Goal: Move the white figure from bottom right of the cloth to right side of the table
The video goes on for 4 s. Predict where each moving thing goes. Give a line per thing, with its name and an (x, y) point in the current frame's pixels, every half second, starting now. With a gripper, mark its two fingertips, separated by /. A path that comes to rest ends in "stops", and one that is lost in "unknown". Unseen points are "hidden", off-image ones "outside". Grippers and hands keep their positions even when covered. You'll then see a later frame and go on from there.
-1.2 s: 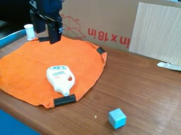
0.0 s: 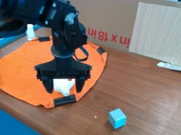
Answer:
white toy detergent bottle: (61, 79) (61, 79) (60, 80) (60, 80) (62, 78) (72, 72) (110, 66) (138, 71) (142, 76)
black robot gripper: (50, 93)/(78, 93) (48, 94)/(76, 92) (48, 95)/(73, 92) (51, 96)/(72, 94) (54, 95)/(73, 94) (64, 89)/(83, 90) (100, 81)/(119, 83) (130, 86)/(148, 89) (132, 90)/(157, 95)

